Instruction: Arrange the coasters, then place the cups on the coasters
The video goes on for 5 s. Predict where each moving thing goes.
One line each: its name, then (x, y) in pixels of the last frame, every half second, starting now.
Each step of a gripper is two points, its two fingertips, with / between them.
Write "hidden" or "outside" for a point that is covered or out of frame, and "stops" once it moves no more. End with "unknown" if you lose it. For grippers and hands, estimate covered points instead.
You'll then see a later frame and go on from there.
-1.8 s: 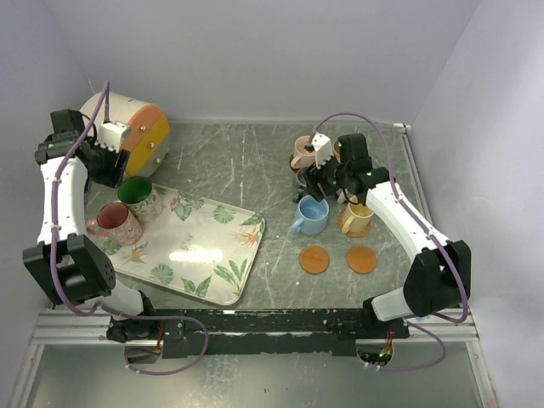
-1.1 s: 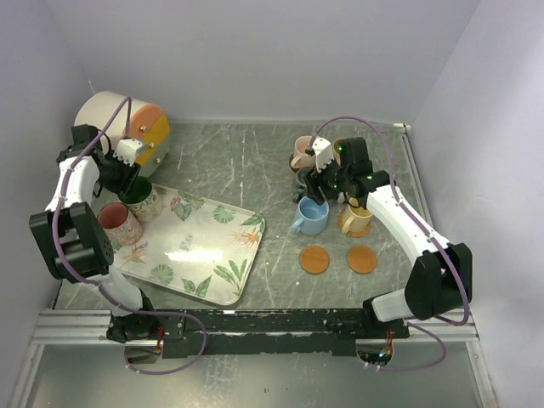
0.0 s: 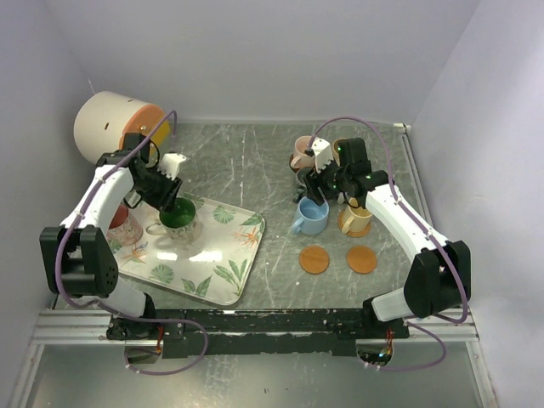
floral mug with green interior: (178, 221) (184, 227) (184, 227) (218, 229) (271, 234) (307, 233) (340, 240) (357, 246) (360, 249) stops
robot's left gripper: (166, 206)/(175, 212) (172, 203)/(182, 214) (179, 208)/(181, 212) (197, 202)/(197, 202) (258, 200)/(258, 200) (302, 214)/(302, 214) (333, 216)/(333, 216) (352, 233)/(352, 233) (356, 235)/(356, 235) (355, 236)/(355, 236) (358, 234)/(362, 238)
robot's right gripper: (307, 195)/(321, 183) (307, 195)/(321, 183) (305, 195)/(318, 182) (299, 190)/(310, 175) (345, 160)/(363, 155) (354, 173)/(372, 169) (381, 178)/(400, 180) (385, 179)/(403, 182) stops

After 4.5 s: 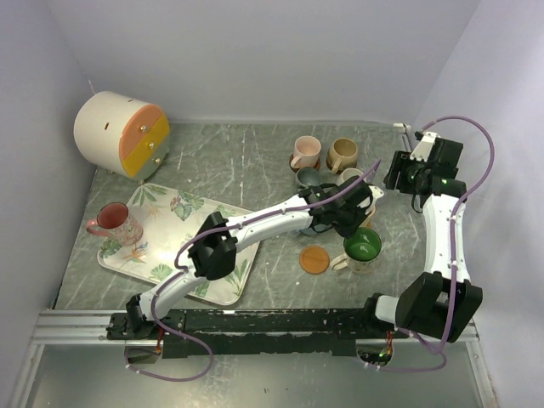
floral mug with green interior: (360, 250) (361, 250) (361, 251) (361, 251) (361, 252) (361, 252) (366, 249) (372, 245) stops
robot's left gripper: (355, 236)/(355, 236) (359, 234)/(363, 238) (348, 229)/(358, 240) (317, 193)/(327, 208) (294, 181)/(304, 197) (291, 179)/(302, 196) (290, 180)/(301, 196) (289, 181)/(300, 198) (289, 181)/(300, 198) (288, 180)/(299, 197) (226, 150)/(244, 167)
robot's right gripper: (385, 180)/(404, 183) (385, 181)/(403, 184) (387, 196)/(406, 195) (378, 228)/(394, 219) (368, 246)/(378, 238) (374, 241)/(376, 239) (380, 226)/(382, 225) (382, 230)/(384, 228) (379, 231)/(380, 230) (377, 232)/(383, 225) (362, 198)/(372, 187)

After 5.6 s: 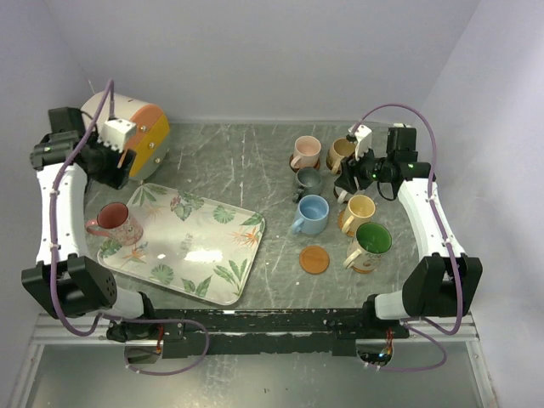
pink patterned mug with red interior: (117, 224) (117, 224) (120, 223) (162, 217) (232, 221) (285, 240) (312, 248) (319, 246) (316, 249) (313, 251) (312, 253)
robot's left gripper: (107, 170)/(129, 182) (104, 200)/(119, 214) (117, 207)/(122, 213) (159, 204)/(159, 205) (230, 204)/(230, 205) (289, 231)/(289, 232) (310, 233)/(310, 234) (316, 234)/(316, 235) (312, 238)/(313, 238) stops
robot's right gripper: (335, 183)/(346, 173) (331, 182)/(341, 172) (330, 186)/(340, 177) (330, 185)/(341, 176) (335, 183)/(347, 175) (346, 182)/(358, 176) (353, 177)/(367, 172) stops

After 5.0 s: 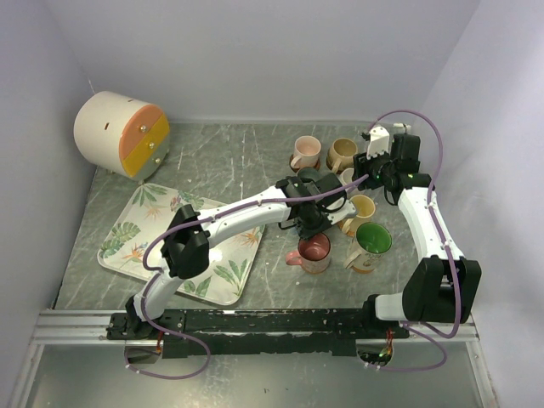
robot's left gripper: (309, 240)/(310, 241) (309, 240)/(309, 241) (310, 240)/(310, 241) (310, 239)/(312, 242) (312, 236)/(314, 241) (312, 234)/(317, 243) (311, 220)/(318, 236) (289, 233)/(291, 249) (293, 237)/(294, 252) (295, 242)/(296, 256) (294, 232)/(295, 249)

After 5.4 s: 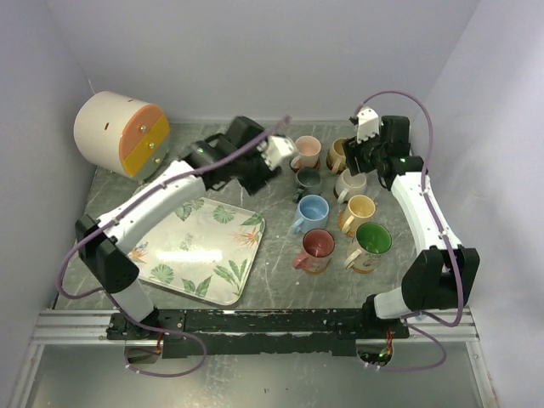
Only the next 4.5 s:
robot's left gripper: (256, 170)/(266, 186) (169, 137)/(196, 148) (138, 134)/(167, 135) (131, 140)/(162, 146) (123, 144)/(157, 151) (123, 148)/(156, 155) stops
robot's right gripper: (347, 163)/(364, 154) (341, 141)/(371, 130) (345, 136)/(377, 130) (367, 138)/(402, 135) (363, 145)/(398, 138) (360, 150)/(393, 141) (363, 152)/(396, 142) stops

